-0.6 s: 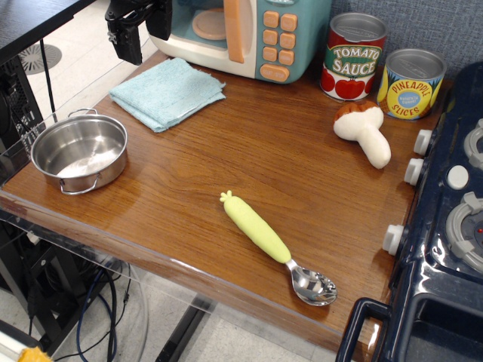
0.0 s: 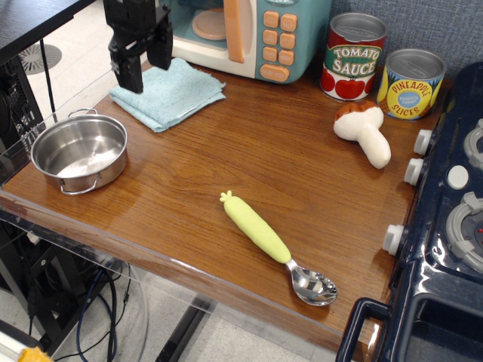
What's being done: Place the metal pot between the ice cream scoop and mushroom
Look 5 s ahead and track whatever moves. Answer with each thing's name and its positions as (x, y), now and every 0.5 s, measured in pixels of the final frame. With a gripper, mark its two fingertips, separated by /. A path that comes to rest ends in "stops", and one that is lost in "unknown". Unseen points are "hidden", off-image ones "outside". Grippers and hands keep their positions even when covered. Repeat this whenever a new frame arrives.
metal pot: (80, 152) (80, 152) (80, 152) (80, 152) (80, 152) (82, 152) (86, 151) (91, 148) (96, 141) (152, 118) (244, 147)
black robot gripper: (136, 93)/(162, 69) (84, 111)/(123, 86) (33, 129)/(85, 103) (8, 152)/(66, 128) (1, 180)/(59, 158) (25, 188)/(65, 172) (43, 186)/(58, 177) (49, 181)/(62, 175) (49, 169)/(62, 162) (106, 149)/(117, 142) (193, 175)/(206, 169)

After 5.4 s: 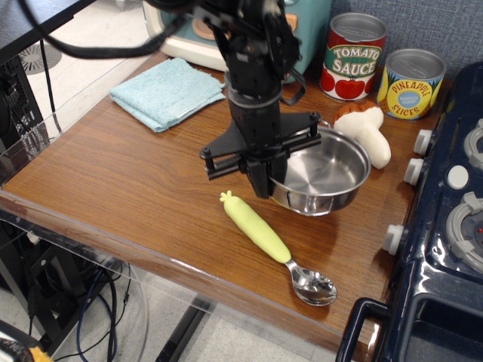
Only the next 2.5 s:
metal pot: (318, 170) (330, 186) (336, 190) stops
black robot gripper: (263, 197)/(278, 190) (279, 210)/(293, 203) (280, 217)/(306, 208) (261, 212)/(315, 196) (248, 175)/(306, 154) (244, 170)/(304, 149)

